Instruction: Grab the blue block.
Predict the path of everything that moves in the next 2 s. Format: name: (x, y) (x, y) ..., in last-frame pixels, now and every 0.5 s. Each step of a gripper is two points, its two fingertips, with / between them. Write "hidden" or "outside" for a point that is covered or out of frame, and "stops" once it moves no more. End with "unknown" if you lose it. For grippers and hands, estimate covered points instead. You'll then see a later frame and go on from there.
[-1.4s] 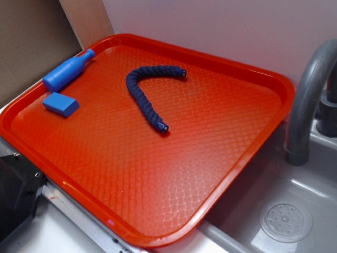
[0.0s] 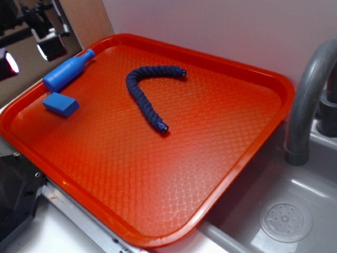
robot's right gripper: (17, 70)/(57, 55) (33, 98)/(61, 79) (49, 111)/(72, 92) (53, 114)/(78, 93) (58, 114)/(78, 98)

